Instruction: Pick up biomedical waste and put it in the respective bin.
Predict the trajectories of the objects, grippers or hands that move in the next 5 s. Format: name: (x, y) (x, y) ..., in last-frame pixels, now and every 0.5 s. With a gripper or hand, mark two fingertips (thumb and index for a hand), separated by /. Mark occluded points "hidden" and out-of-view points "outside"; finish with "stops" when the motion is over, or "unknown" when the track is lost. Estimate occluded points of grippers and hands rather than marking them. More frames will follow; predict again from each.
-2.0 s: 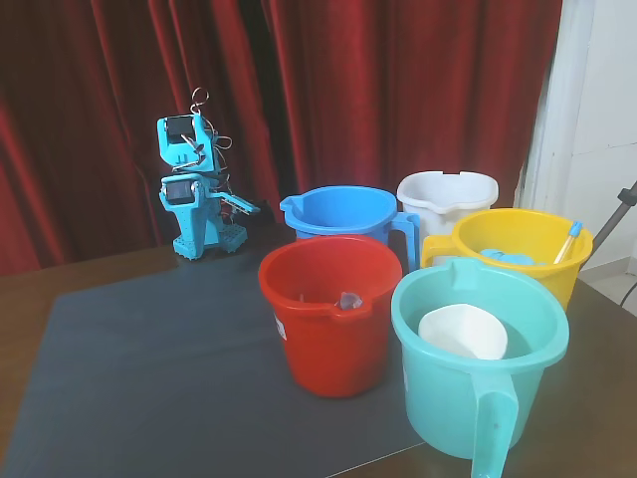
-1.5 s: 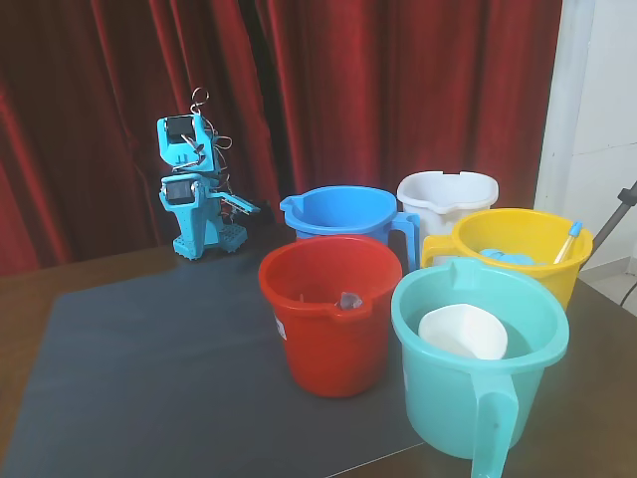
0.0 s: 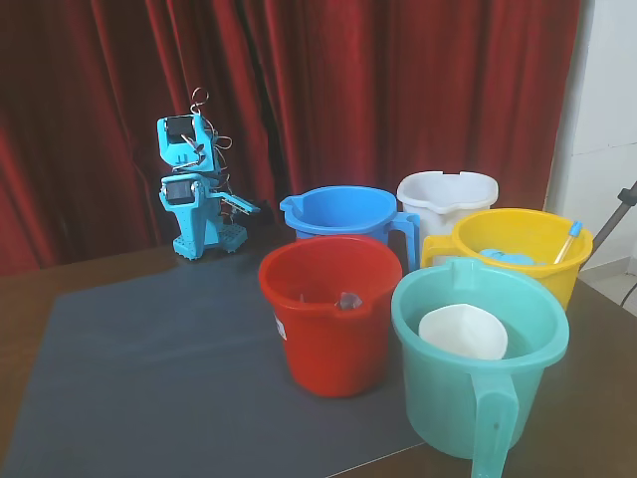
clear plastic syringe: (339, 320) (339, 320) (230, 331) (134, 343) (120, 354) stops
human hand: outside (329, 300)/(354, 297) (226, 324)/(249, 312) outside outside outside outside outside outside outside outside
gripper: (201, 258)/(201, 258) (201, 258)/(201, 258) (201, 258)/(201, 258) (201, 258)/(201, 258) (201, 258)/(201, 258) (181, 236)/(181, 236) (148, 265)/(148, 265) (140, 294)/(140, 294) (111, 297)/(83, 301) (112, 317)/(58, 332) (141, 326)/(97, 349)

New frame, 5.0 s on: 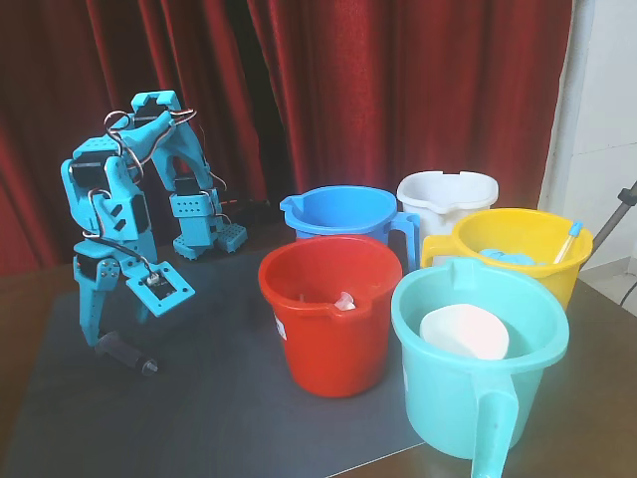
clear plastic syringe: (123, 353) (123, 353) (123, 353) (125, 348) (129, 338) (130, 333) (124, 273) (179, 218) (317, 213) (325, 193) (312, 199)
gripper: (141, 326)/(97, 349) (139, 330)/(94, 352) (140, 354)/(96, 378) (147, 355)/(105, 379) (149, 364)/(123, 379) (145, 365)/(142, 366) (146, 302)/(143, 303) (194, 247)/(191, 247) (340, 237)/(338, 238) (356, 208)/(354, 208) (342, 232)/(340, 233)

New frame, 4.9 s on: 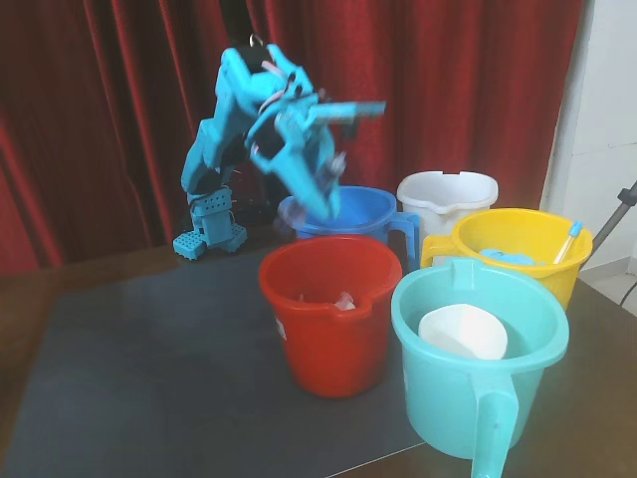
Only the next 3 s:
clear plastic syringe: (310, 196) (324, 212) (333, 280) (335, 322) stops
gripper: (336, 219)/(334, 220) (353, 237)/(350, 237) (368, 233)/(345, 241) (255, 119)/(255, 119) (192, 162)/(192, 162) (191, 231)/(191, 231) (196, 258)/(196, 258)

